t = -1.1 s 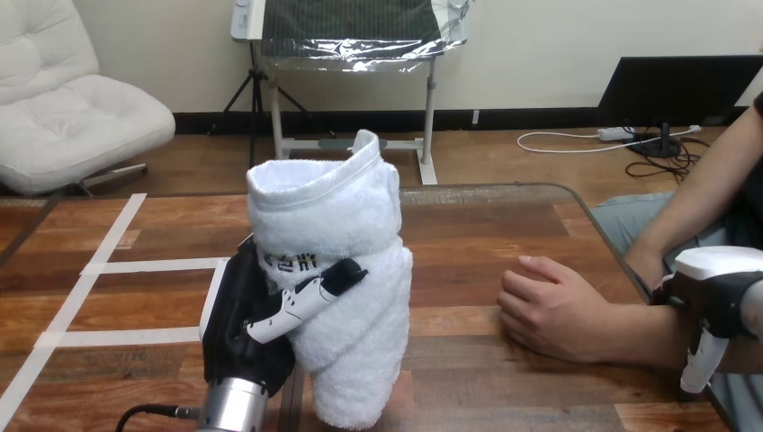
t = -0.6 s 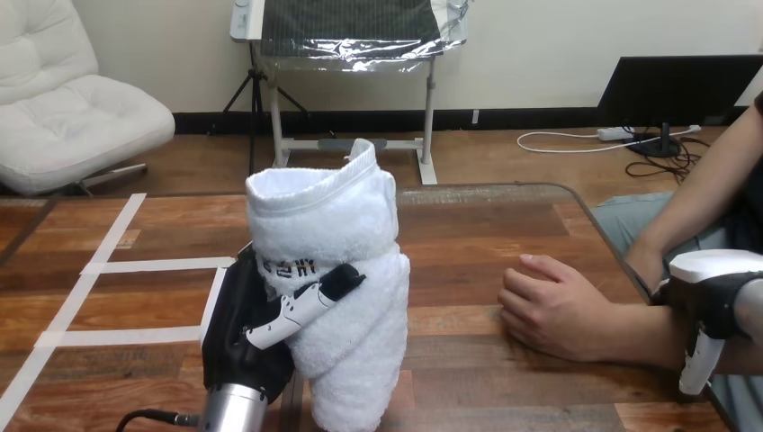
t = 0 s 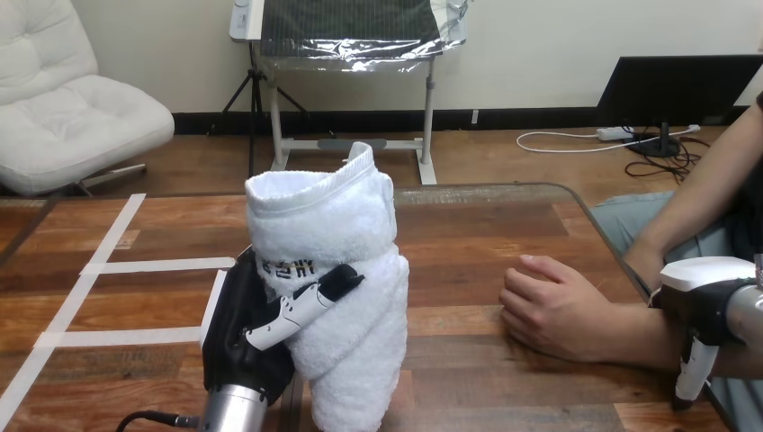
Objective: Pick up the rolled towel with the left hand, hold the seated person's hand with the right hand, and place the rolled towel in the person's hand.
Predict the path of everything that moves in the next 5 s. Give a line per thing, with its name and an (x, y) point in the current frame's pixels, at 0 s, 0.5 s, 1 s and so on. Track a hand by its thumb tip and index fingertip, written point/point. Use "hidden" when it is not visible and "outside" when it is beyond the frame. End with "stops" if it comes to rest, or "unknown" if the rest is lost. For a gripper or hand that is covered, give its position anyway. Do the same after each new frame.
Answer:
white rolled towel: (331, 288) (332, 292) (333, 294) (342, 296) (351, 296) (366, 295) (390, 292) (423, 289) (451, 288) (451, 295) (452, 296)
left robot hand: (359, 276)/(337, 251) (359, 277)/(339, 252) (358, 276)/(340, 253) (362, 269)/(346, 250) (368, 263)/(353, 247) (380, 253)/(369, 244) (405, 246)/(395, 241) (438, 242)/(427, 238) (468, 240)/(454, 236) (470, 247)/(456, 242) (472, 249)/(457, 243)
right robot hand: (683, 399)/(650, 306) (665, 393)/(640, 305) (655, 379)/(636, 299) (649, 370)/(640, 293) (646, 361)/(644, 285) (642, 350)/(643, 274) (638, 342)/(640, 266) (636, 337)/(637, 261) (632, 332)/(634, 256) (630, 332)/(630, 253) (627, 332)/(628, 253)
person's hand: (521, 258)/(503, 278) (517, 260)/(500, 279) (509, 264)/(495, 281) (504, 266)/(490, 281) (502, 259)/(480, 275) (495, 244)/(466, 267) (486, 241)/(452, 271) (486, 251)/(438, 286) (498, 263)/(426, 297) (497, 267)/(426, 297) (498, 267)/(433, 293)

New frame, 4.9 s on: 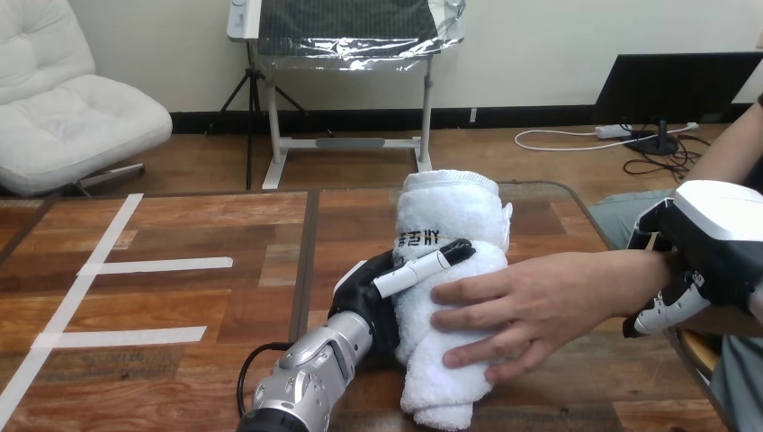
white rolled towel: (451, 296) (456, 297) (462, 297) (470, 296) (481, 292) (492, 284) (501, 273) (507, 261) (507, 247) (507, 232) (507, 221)
left robot hand: (471, 248)/(457, 243) (478, 250)/(461, 243) (485, 251)/(466, 242) (492, 251)/(471, 240) (501, 248)/(480, 234) (508, 238)/(485, 222) (508, 226)/(485, 205) (499, 217)/(477, 189) (469, 222)/(449, 177) (439, 227)/(422, 166) (415, 232)/(399, 156)
right robot hand: (627, 331)/(628, 252) (629, 336)/(629, 257) (630, 340)/(630, 261) (632, 342)/(627, 260) (634, 342)/(618, 248) (636, 338)/(618, 225) (638, 335)/(620, 208) (632, 332)/(617, 196) (601, 320)/(596, 179) (570, 308)/(576, 163) (545, 298)/(559, 149)
person's hand: (497, 267)/(430, 294) (501, 268)/(445, 291) (506, 268)/(455, 290) (511, 267)/(462, 289) (518, 263)/(473, 286) (527, 254)/(485, 278) (534, 246)/(496, 270) (539, 240)/(505, 263) (539, 231)/(505, 252) (540, 222)/(505, 240) (540, 215)/(505, 232)

